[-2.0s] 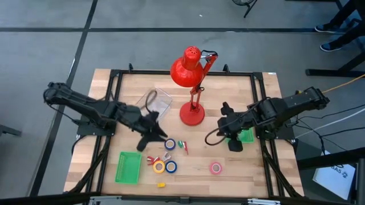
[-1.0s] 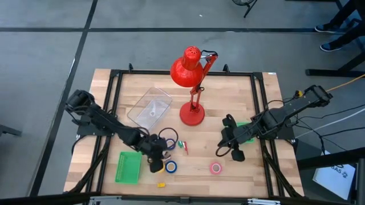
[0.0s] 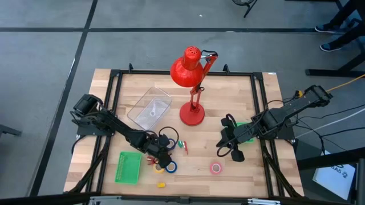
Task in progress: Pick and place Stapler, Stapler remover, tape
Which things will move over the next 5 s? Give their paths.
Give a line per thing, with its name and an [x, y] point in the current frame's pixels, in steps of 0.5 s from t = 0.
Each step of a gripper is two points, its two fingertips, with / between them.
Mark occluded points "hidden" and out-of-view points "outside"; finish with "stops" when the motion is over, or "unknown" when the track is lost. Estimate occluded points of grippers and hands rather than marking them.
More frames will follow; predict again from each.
gray staple remover: [168, 155] [170, 154] [177, 152] [186, 138] [189, 129] [190, 129] [191, 128] [196, 131] [204, 134] [225, 143] [232, 142]
robot's left gripper: [166, 152]/[168, 155] [168, 151]/[168, 151] [175, 152]/[175, 152] [183, 134]/[183, 134] [186, 128]/[186, 128] [187, 129]/[187, 129] [189, 127]/[189, 127] [190, 129]/[191, 130] [190, 133]/[192, 137] stops
robot's right gripper: [217, 146]/[217, 146] [217, 146]/[217, 146] [216, 146]/[216, 146] [207, 137]/[208, 134] [192, 140]/[195, 132] [190, 132]/[194, 126] [190, 132]/[192, 128] [192, 130]/[193, 128] [203, 138]/[204, 136] [225, 149]/[225, 147] [242, 139]/[243, 136]

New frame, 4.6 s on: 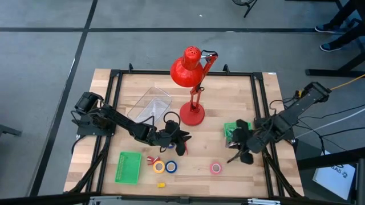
gray staple remover: [229, 145] [232, 141] [235, 137] [236, 136] [236, 136] hidden hidden hidden hidden hidden hidden
robot's left gripper: [190, 134]/[192, 136] [190, 134]/[192, 137] [190, 134]/[192, 136] [190, 133]/[192, 136] [190, 133]/[192, 136] [190, 135]/[192, 139] [187, 147]/[188, 150] [172, 150]/[172, 152] [156, 151]/[157, 153] [159, 147]/[160, 149] [166, 137]/[166, 139]
robot's right gripper: [229, 147]/[229, 144] [244, 137]/[245, 134] [240, 140]/[241, 137] [238, 139]/[240, 136] [236, 140]/[242, 134] [225, 137]/[228, 128] [217, 143]/[216, 131] [210, 141]/[210, 130] [213, 146]/[211, 137] stops

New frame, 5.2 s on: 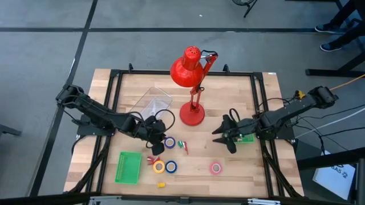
robot's left gripper: [166, 136]/[167, 138] [165, 139]/[166, 140] [165, 139]/[166, 141] [165, 141]/[165, 143] [164, 144]/[164, 145] [164, 144]/[165, 145] [168, 141]/[168, 143] [169, 138]/[169, 142] [170, 145]/[169, 150] [172, 146]/[170, 151] [172, 147]/[172, 148]
robot's right gripper: [213, 141]/[212, 134] [221, 139]/[219, 132] [228, 137]/[225, 129] [231, 131]/[228, 123] [229, 126]/[228, 118] stops

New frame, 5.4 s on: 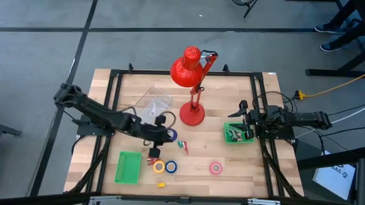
purple tape roll: [171, 135] [162, 123] hidden hidden hidden hidden hidden hidden [156, 108] hidden hidden
robot's left gripper: [173, 139]/[173, 140] [164, 128]/[164, 130] [160, 106]/[161, 108] [160, 100]/[161, 101] [160, 106]/[161, 108] [161, 104]/[163, 106] [160, 104]/[163, 107] [159, 102]/[163, 107] [159, 99]/[163, 104] [161, 101]/[165, 107] [163, 120]/[164, 128]

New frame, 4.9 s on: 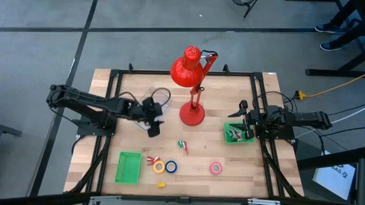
yellow tape roll: [159, 167] [159, 167] [159, 167] hidden hidden hidden hidden [164, 140] [159, 119] [156, 106] hidden
robot's left gripper: [163, 115]/[164, 122] [166, 145]/[164, 152] [163, 165]/[159, 172] [161, 166]/[157, 173] [161, 169]/[159, 174] [161, 171]/[160, 172] [165, 162]/[165, 163] [168, 145]/[168, 146] [162, 121]/[162, 122] [156, 105]/[157, 106] [156, 104]/[157, 106]

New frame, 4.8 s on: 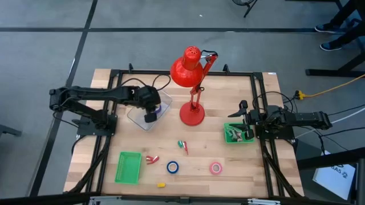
robot's left gripper: [157, 105]/[157, 107] [158, 107]/[158, 108] [158, 106]/[158, 109] [157, 103]/[158, 108] [158, 102]/[159, 108] [159, 104]/[160, 110] [160, 126]/[158, 132] [162, 153]/[158, 159] [169, 168]/[164, 173] [173, 170]/[169, 175] [170, 173]/[169, 174]

